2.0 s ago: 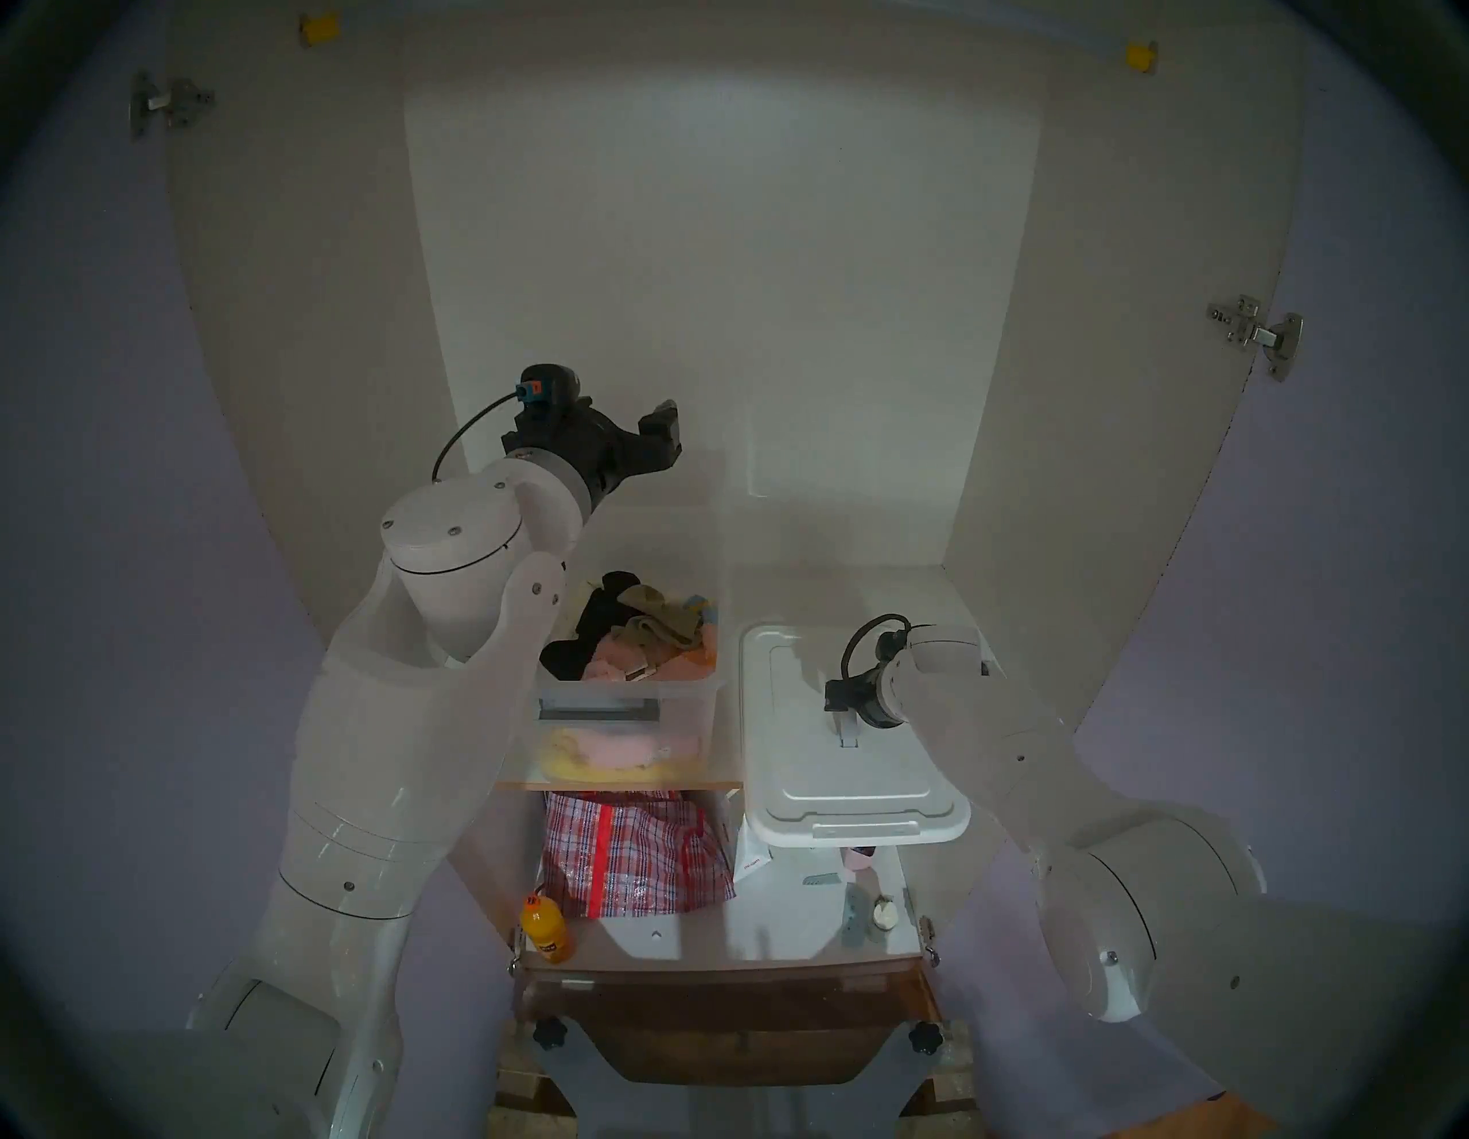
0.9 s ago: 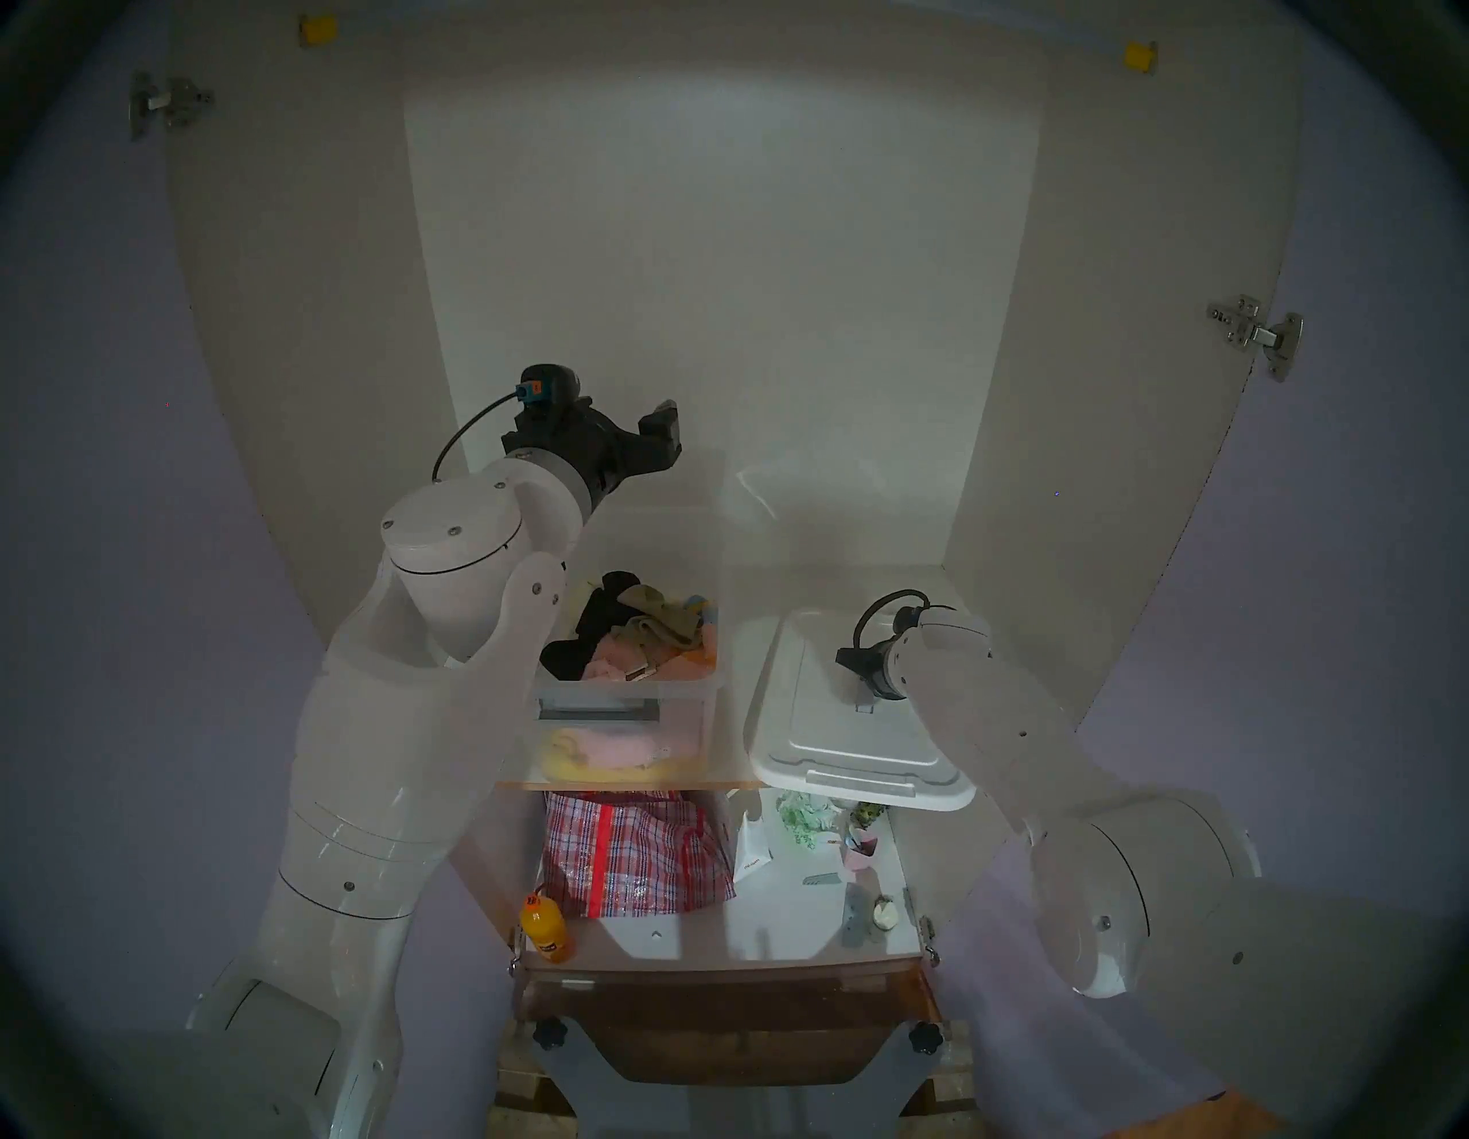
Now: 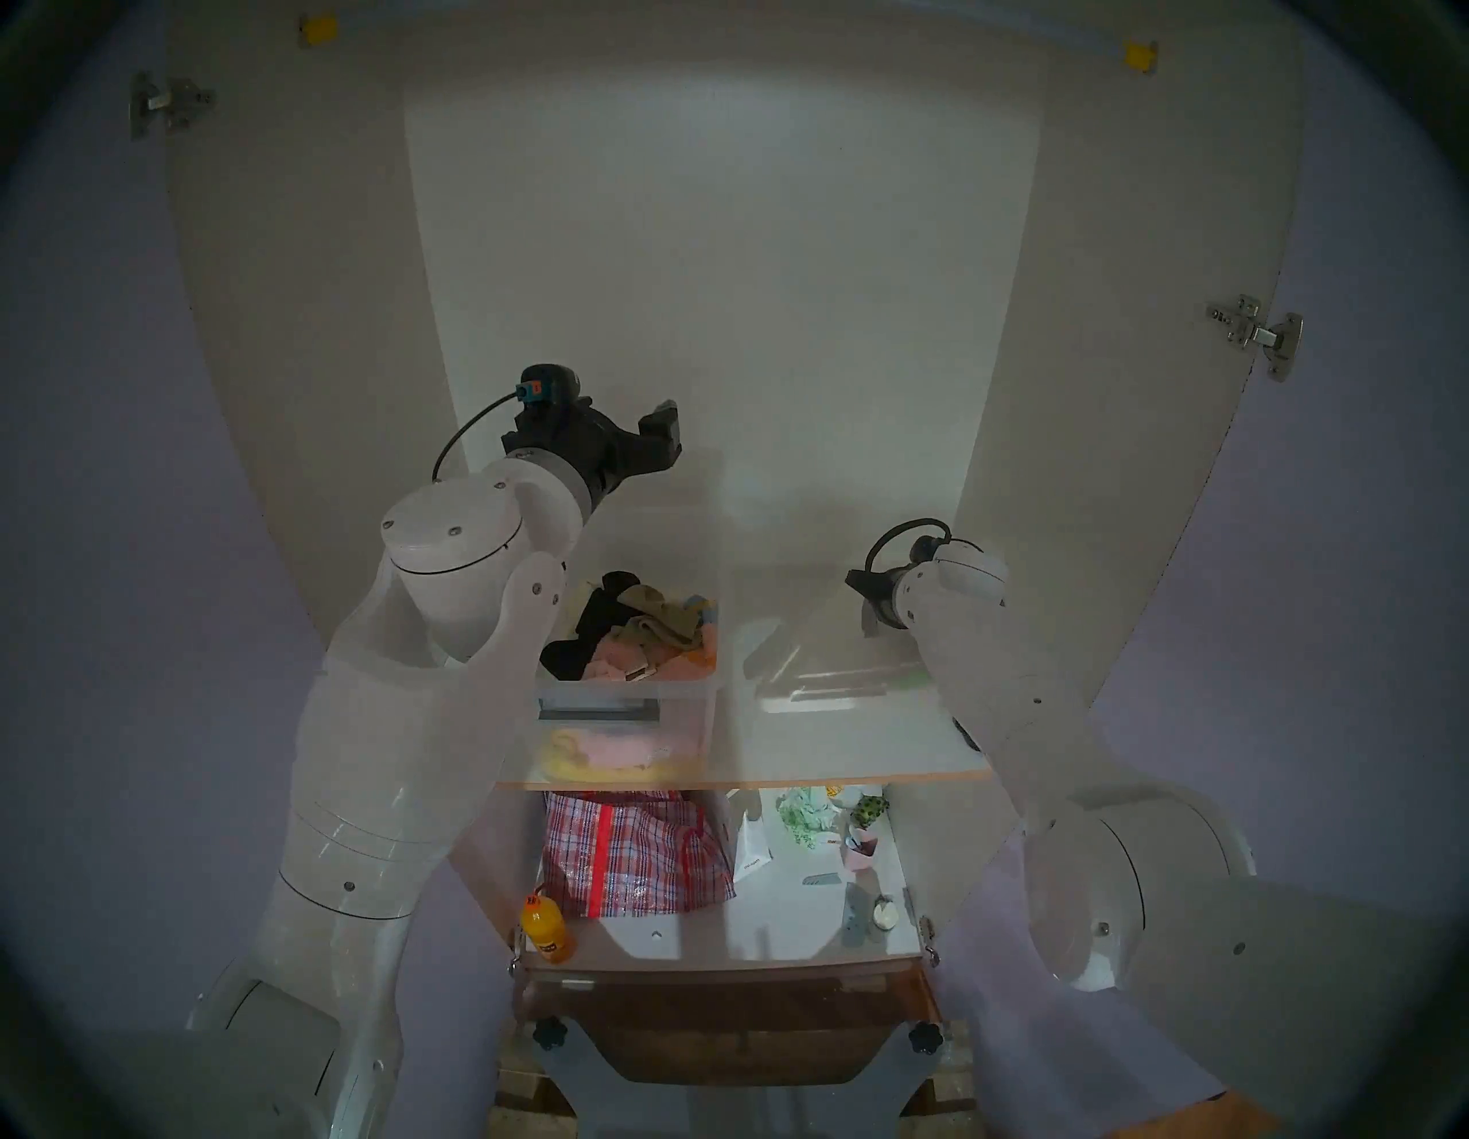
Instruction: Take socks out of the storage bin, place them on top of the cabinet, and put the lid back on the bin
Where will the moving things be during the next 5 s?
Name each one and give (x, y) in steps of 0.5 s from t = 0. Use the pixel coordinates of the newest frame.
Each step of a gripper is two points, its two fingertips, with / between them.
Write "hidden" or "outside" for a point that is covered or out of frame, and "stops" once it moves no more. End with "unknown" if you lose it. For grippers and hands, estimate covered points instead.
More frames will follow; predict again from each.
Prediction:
white storage bin lid with grey handle: (868, 636) (866, 592) (859, 549) (835, 507) (776, 503) (707, 522) (661, 546) (630, 579) stops
robot's right gripper: (876, 598)/(875, 597) (881, 561)/(879, 560) (874, 508)/(872, 507) (861, 462)/(860, 461) (790, 438)/(789, 437) (708, 474)/(706, 473) (665, 498)/(663, 497) (620, 534)/(618, 533) (634, 524)/(632, 522) (639, 509)/(637, 508) (679, 523)/(632, 498)

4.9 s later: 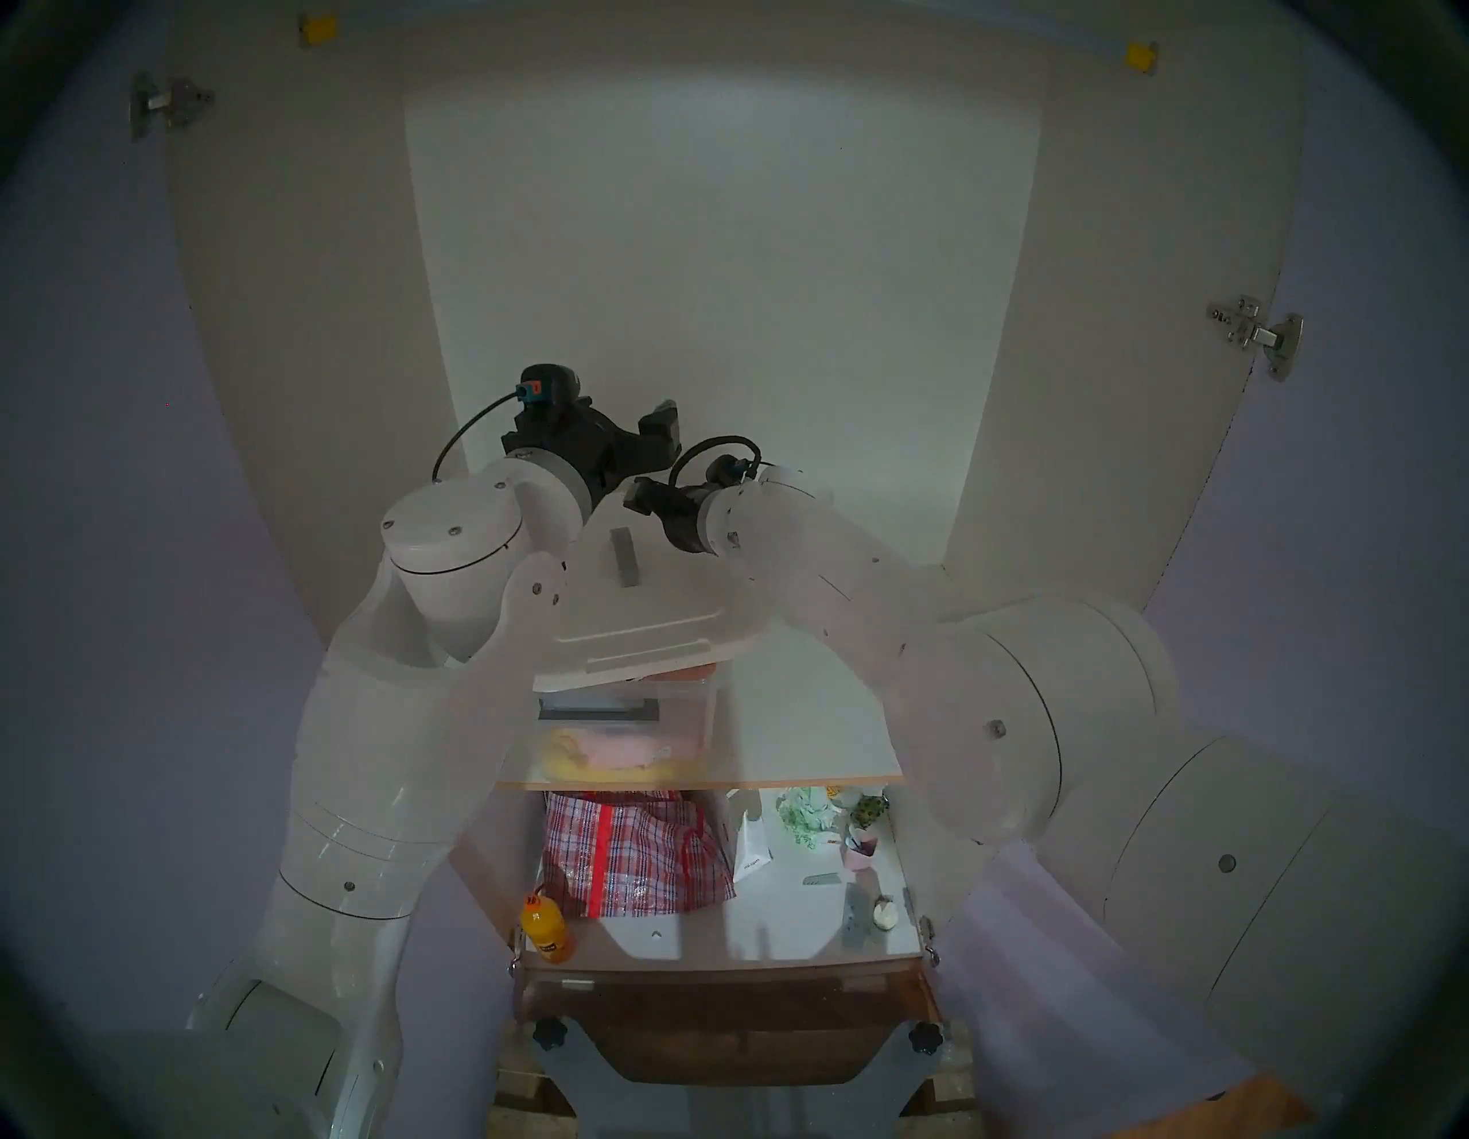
robot's left gripper: (590, 396)/(667, 399) (591, 397)/(667, 399) (590, 397)/(667, 399) (590, 397)/(667, 399) (591, 397)/(668, 399) (636, 474)/(707, 482) (611, 510)/(678, 521) (604, 531)/(666, 543) (602, 555)/(661, 566) (598, 550)/(656, 559) (625, 567)/(635, 570)
robot's right gripper: (672, 528)/(625, 501) (733, 501)/(687, 482) (750, 496)/(703, 489) (818, 517)/(766, 516) (826, 627)/(776, 622) (821, 606)/(772, 599) stops

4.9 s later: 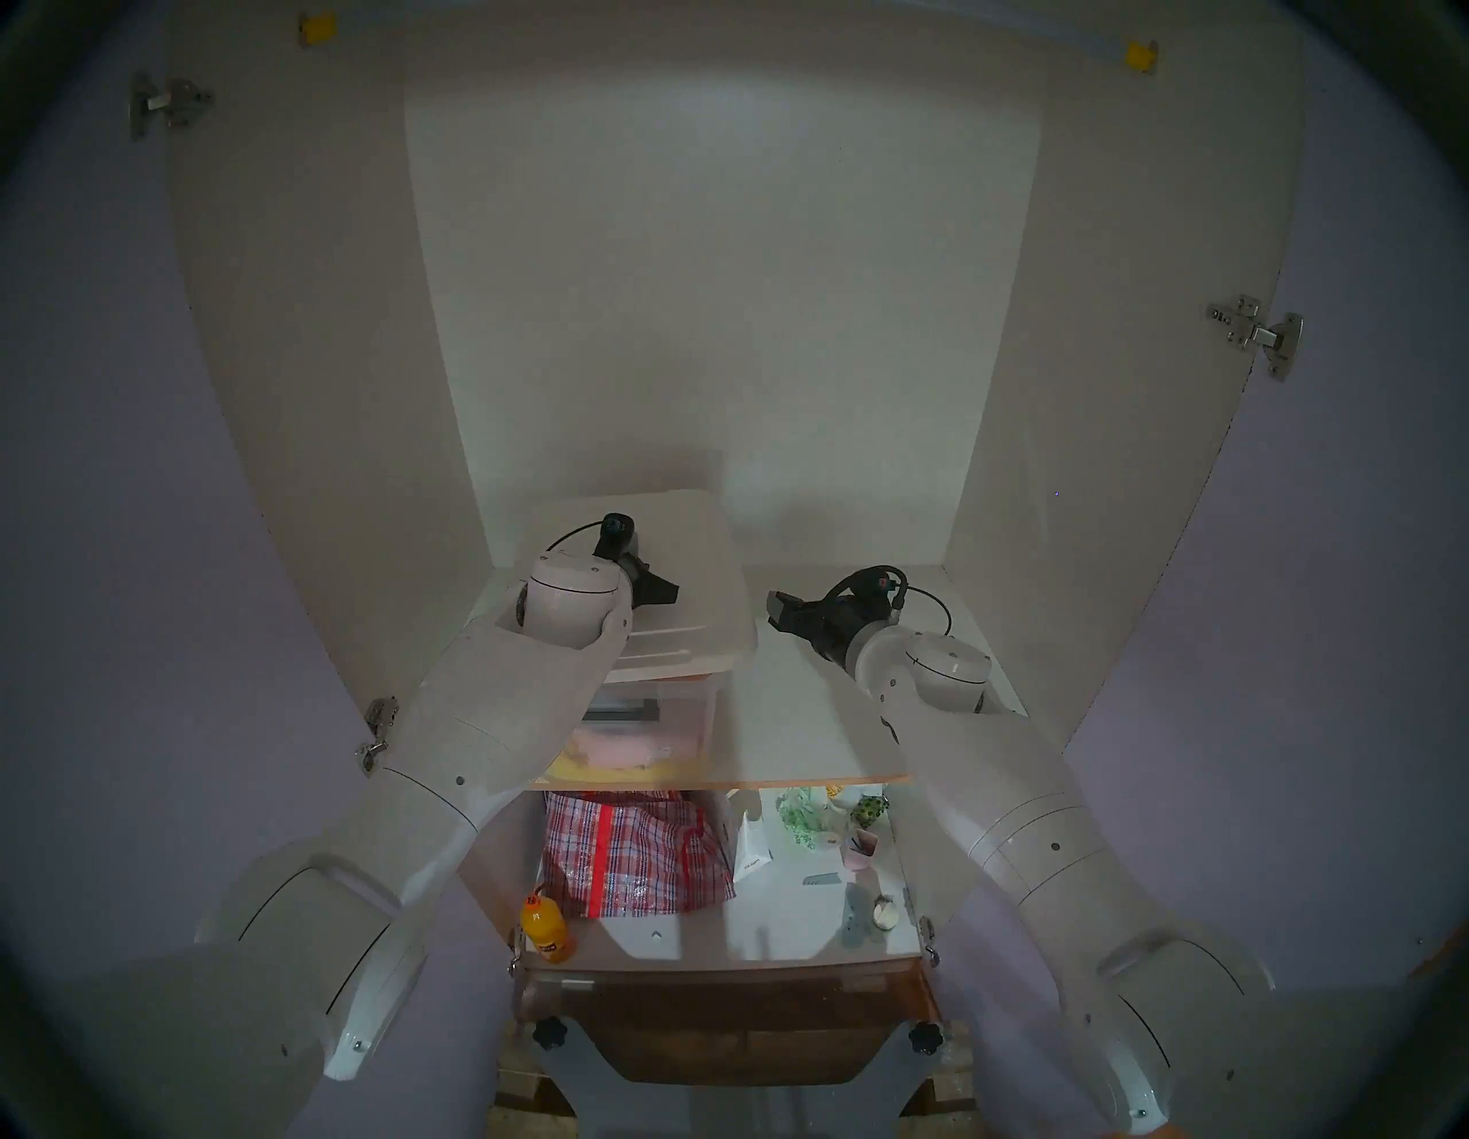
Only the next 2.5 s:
robot's left gripper: (627, 566)/(638, 568) (621, 576)/(630, 580) (610, 577)/(639, 588) (610, 546)/(669, 569) (506, 509)/(573, 529) (493, 485)/(564, 502)

